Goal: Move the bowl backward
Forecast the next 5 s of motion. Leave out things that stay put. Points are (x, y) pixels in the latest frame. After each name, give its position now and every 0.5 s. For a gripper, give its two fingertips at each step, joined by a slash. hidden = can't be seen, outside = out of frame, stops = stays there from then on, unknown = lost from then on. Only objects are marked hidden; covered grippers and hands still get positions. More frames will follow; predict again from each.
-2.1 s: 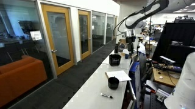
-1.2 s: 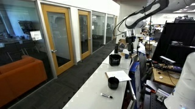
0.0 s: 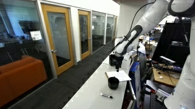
small round black bowl: (113, 83) (113, 83) (113, 83) (113, 83) (113, 83) (113, 83) (114, 83) (114, 83) (110, 79) (107, 75) (104, 72)
gripper: (120, 68)/(118, 71) (118, 73)/(115, 77) (116, 75)/(114, 80) (116, 78)/(114, 83) (113, 80)/(111, 85) (113, 83)/(111, 89) (114, 85)/(113, 90) (113, 86)/(113, 88) (110, 81)/(110, 81) (104, 75)/(104, 76) (102, 76)/(102, 76)

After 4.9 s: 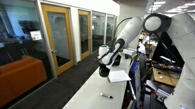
small round black bowl: (104, 71) (103, 73) (102, 75) (100, 76) (100, 77) stops
gripper: (102, 75)/(102, 75) (101, 77)/(101, 77) (99, 78)/(99, 78) (98, 80)/(98, 80) (98, 80)/(98, 81) (98, 81)/(98, 81) (98, 81)/(98, 82) (98, 82)/(98, 82) (98, 80)/(97, 82) (97, 73)/(94, 78) (99, 66)/(95, 71)

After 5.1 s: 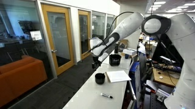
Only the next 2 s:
gripper: (100, 66)/(96, 70) (107, 68)/(104, 73) (114, 72)/(113, 78) stops

